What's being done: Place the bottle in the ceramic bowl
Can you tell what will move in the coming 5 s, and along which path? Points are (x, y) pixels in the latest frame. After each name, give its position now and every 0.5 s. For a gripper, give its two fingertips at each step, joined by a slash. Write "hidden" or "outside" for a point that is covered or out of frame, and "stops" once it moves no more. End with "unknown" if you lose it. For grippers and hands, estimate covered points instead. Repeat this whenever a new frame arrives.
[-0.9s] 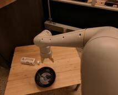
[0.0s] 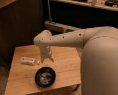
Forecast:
robot's right gripper: (42, 62)/(53, 61) (42, 62)/(53, 61) (42, 62)/(53, 61) (42, 58)/(53, 55) (40, 57)/(48, 50) (39, 57)/(45, 49) (35, 57)/(40, 49) (32, 57)/(36, 48) (32, 58)/(35, 49) (31, 61)/(34, 52) (29, 64)/(32, 55)

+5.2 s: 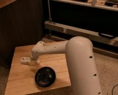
clear plastic bottle with white label: (30, 61) (30, 61) (30, 61) (30, 62) (28, 59) (27, 59) (35, 67) (43, 75) (52, 79) (51, 78) (49, 78)
robot's right gripper: (29, 65)/(32, 56) (28, 66)/(31, 57) (29, 67)/(31, 58) (30, 65)/(31, 60) (28, 59)/(28, 58) (29, 58)/(29, 57) (38, 66)/(38, 66) (44, 77)/(45, 74) (53, 85)/(56, 74) (51, 86)/(56, 73) (48, 84)/(53, 72)

